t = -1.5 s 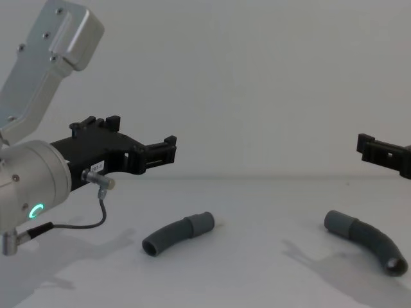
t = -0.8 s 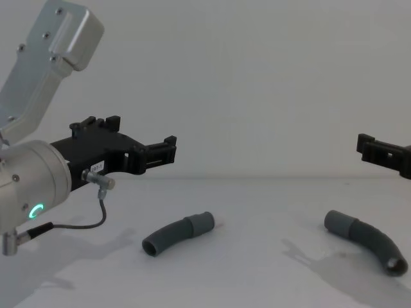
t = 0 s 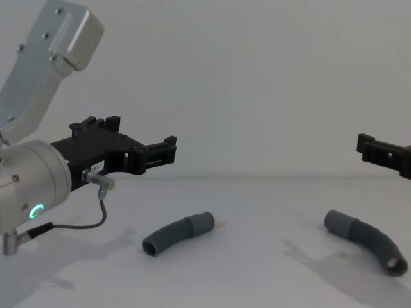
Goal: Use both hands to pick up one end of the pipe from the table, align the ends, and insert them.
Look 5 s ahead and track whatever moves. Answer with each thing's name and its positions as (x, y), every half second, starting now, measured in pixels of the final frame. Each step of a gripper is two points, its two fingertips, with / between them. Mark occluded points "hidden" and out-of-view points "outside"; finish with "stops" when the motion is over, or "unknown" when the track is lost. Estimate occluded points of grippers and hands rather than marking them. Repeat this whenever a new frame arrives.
robot's left gripper: (115, 120)/(169, 141) (123, 123)/(175, 145) (135, 128)/(180, 152) (143, 141)/(184, 164) (149, 160)/(187, 183) (149, 176)/(184, 197) (155, 187)/(189, 207) (162, 197)/(196, 217) (168, 205)/(202, 226) (171, 210)/(205, 230) (179, 215)/(200, 228)

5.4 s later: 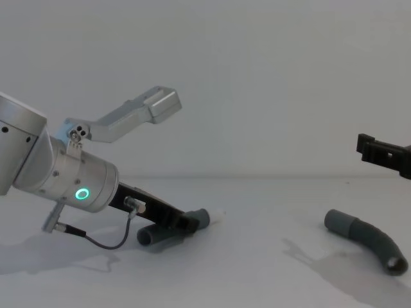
robot's right gripper: (364, 148)/outside (364, 148)/outside (360, 164)/outside (356, 189)/(406, 173) (356, 208)/(400, 185) (357, 221)/(398, 198) (351, 231)/(391, 211) (343, 237)/(383, 221) (343, 244)/(383, 229) (342, 247)/(383, 232) (347, 246)/(377, 236)

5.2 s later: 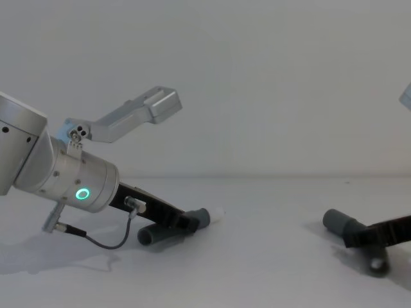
gray corrugated pipe with white connector: (179, 225) (179, 225) (182, 206) (186, 186) (183, 174) (180, 170) (182, 173) (185, 178) (188, 183) (192, 188) (194, 191)
gray corrugated pipe with gray socket: (360, 239) (362, 242) (357, 219) (352, 196) (346, 177) (341, 184) (338, 200) (337, 205) (337, 204) stops
robot's left gripper: (183, 217)/(195, 225) (183, 217)/(195, 225) (184, 215)/(196, 223) (189, 181)/(201, 189) (190, 163)/(200, 172) (187, 158)/(195, 169) (191, 162)/(196, 174) (195, 168)/(199, 182) (201, 173)/(203, 188) (202, 178)/(204, 193) (204, 180)/(206, 195)
robot's right gripper: (351, 245)/(373, 237) (358, 243)/(369, 239) (355, 239)/(366, 235) (346, 203)/(357, 198) (339, 174)/(348, 168) (331, 180)/(336, 172) (327, 203)/(329, 193) (325, 208)/(326, 198) (324, 208)/(325, 198) (325, 205)/(327, 196) (325, 203)/(327, 194)

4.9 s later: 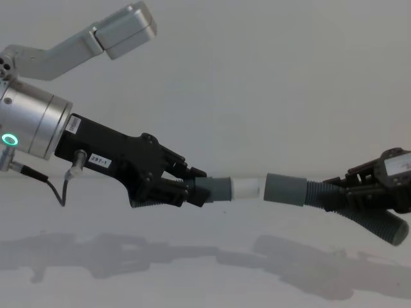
gray corrugated pipe with white connector: (194, 191) (195, 193) (194, 194) (194, 195) (193, 197) (195, 198) (196, 199) (197, 200) (197, 200) (192, 198) (191, 196)
gray corrugated pipe with gray socket: (337, 201) (333, 203) (331, 205) (330, 208) (329, 212) (330, 214) (332, 214) (333, 215) (333, 217) (342, 220) (350, 223)
robot's left gripper: (204, 180)/(206, 195) (205, 182)/(207, 197) (204, 183)/(206, 198) (204, 184)/(206, 199) (205, 185)/(207, 200) (206, 186)/(208, 202) (207, 188)/(208, 204) (209, 188)/(210, 204) (209, 188)/(210, 204) (204, 186)/(205, 202) (203, 184)/(204, 200)
robot's right gripper: (325, 203)/(327, 194) (322, 205)/(324, 196) (319, 207)/(322, 198) (317, 209)/(319, 201) (316, 213)/(318, 205) (318, 215)/(321, 207) (320, 217)/(323, 209) (313, 214)/(316, 206) (316, 218)/(317, 210) (328, 220)/(330, 212) (341, 225)/(343, 217)

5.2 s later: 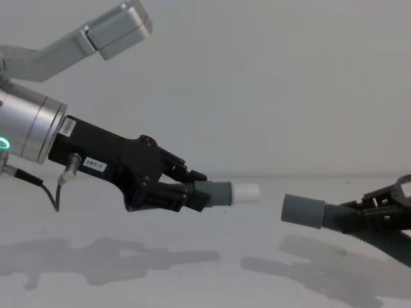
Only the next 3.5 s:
gray corrugated pipe with gray socket: (353, 224) (349, 221) (344, 218) (340, 216) (337, 214) (336, 213) (335, 210) (332, 206)
robot's left gripper: (204, 183)/(206, 199) (208, 180)/(209, 196) (209, 179)/(210, 195) (206, 175)/(207, 192) (202, 174)/(204, 190) (201, 175)/(202, 191) (206, 177)/(207, 193) (211, 177)/(212, 194)
robot's right gripper: (342, 225)/(343, 217) (339, 221)/(340, 213) (334, 218)/(334, 210) (327, 217)/(328, 209) (323, 215)/(325, 207) (323, 213)/(324, 205) (322, 211)/(323, 202) (318, 206)/(319, 198)

